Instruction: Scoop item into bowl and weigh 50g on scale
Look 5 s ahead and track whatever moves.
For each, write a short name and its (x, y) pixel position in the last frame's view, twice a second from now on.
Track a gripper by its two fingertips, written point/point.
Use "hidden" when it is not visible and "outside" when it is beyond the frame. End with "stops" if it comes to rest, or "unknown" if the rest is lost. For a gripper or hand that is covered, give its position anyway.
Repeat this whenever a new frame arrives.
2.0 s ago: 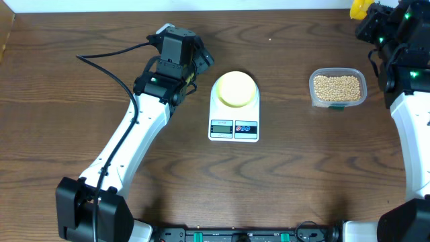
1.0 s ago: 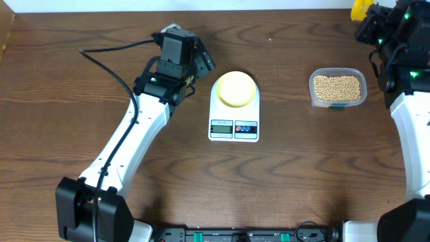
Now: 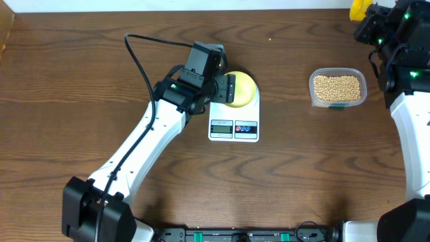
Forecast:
yellow measuring scoop: (361, 12) (359, 17) (357, 24) stops
robot's left gripper: (206, 82)/(232, 85) (200, 95)/(226, 99) (199, 96)/(226, 100) (203, 99)/(229, 107) (207, 108)/(231, 117) (214, 117)/(236, 129) (217, 113)/(238, 126) stops
robot's right gripper: (370, 8)/(370, 8) (367, 15)/(367, 15) (365, 21)/(365, 21) stops

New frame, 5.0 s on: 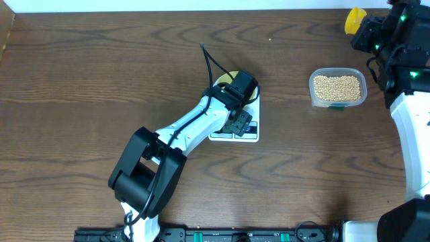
yellow measuring scoop: (357, 24) (357, 24) (357, 24) (357, 24) (357, 24) (357, 24) (357, 23) (357, 22) (357, 23) (356, 30) (355, 45)
robot's left gripper: (219, 113)/(240, 126) (220, 115)/(240, 127) (218, 117)/(238, 130) (216, 102)/(239, 116) (214, 99)/(237, 115) (199, 90)/(225, 108) (200, 98)/(225, 117) (195, 96)/(219, 114) stops

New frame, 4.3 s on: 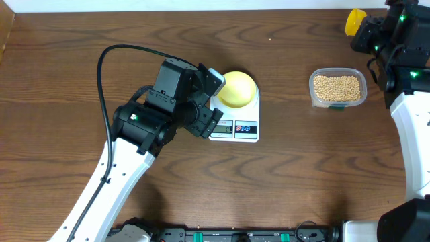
yellow measuring scoop: (357, 24) (355, 39) (354, 54) (353, 69) (352, 80) (349, 85) (347, 87) (345, 87) stops
robot's right gripper: (364, 21)/(364, 21) (360, 19)/(360, 19) (371, 36)/(371, 36) (358, 59)/(358, 59) (355, 68)/(355, 68) (351, 73)/(351, 73) (345, 75)/(345, 75) (341, 73)/(341, 73) (339, 78)/(339, 78) (350, 83)/(350, 83) (348, 86)/(348, 86)

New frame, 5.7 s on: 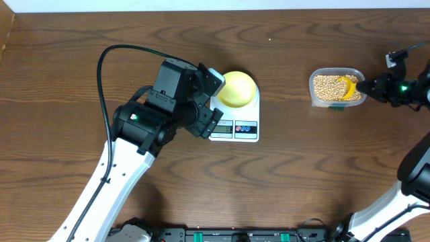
yellow measuring scoop: (347, 87) (349, 81) (348, 73) (336, 66) (312, 61) (277, 58) (254, 65) (248, 67) (244, 69) stops
robot's right gripper: (359, 86)/(359, 86) (363, 81)/(363, 81) (364, 74)/(364, 74) (356, 69)/(356, 69) (328, 60)/(328, 60) (290, 56)/(290, 56) (268, 61)/(268, 61) (260, 64)/(260, 64) (255, 67)/(255, 67) (254, 68)/(254, 68) (254, 72)/(254, 72)

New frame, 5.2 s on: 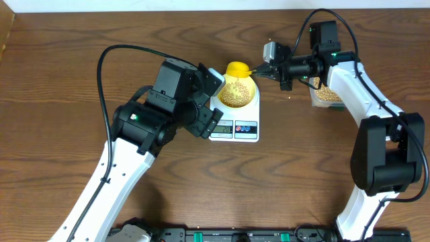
yellow measuring scoop: (241, 70) (241, 68) (250, 54) (271, 38) hidden hidden (353, 90) (352, 90) (347, 91) stops
robot's right gripper: (253, 72)/(253, 72) (253, 72)/(253, 72) (260, 58)/(260, 58) (317, 39)/(317, 39) (345, 67)/(345, 67) (353, 82)/(353, 82) (348, 81)/(348, 81) (349, 81)/(349, 81) (341, 85)/(341, 85) (338, 88)/(338, 88) (348, 87)/(348, 87)

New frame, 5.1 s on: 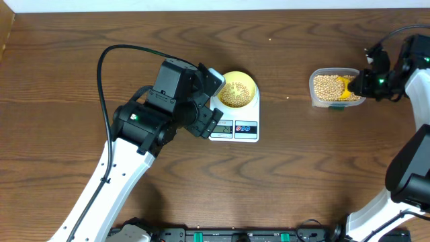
yellow measuring scoop: (345, 87) (349, 86) (347, 84) (350, 87) (347, 85) (344, 84) (353, 83) (360, 76) (348, 65) (319, 61) (296, 61)
robot's right gripper: (350, 87)/(350, 87) (357, 86)/(357, 86) (355, 84)/(355, 84) (360, 89)/(360, 89) (350, 97)/(350, 97) (347, 94)/(347, 94) (359, 94)/(359, 94) (366, 88)/(366, 88) (361, 78)/(361, 78) (326, 76)/(326, 76) (288, 74)/(288, 74)

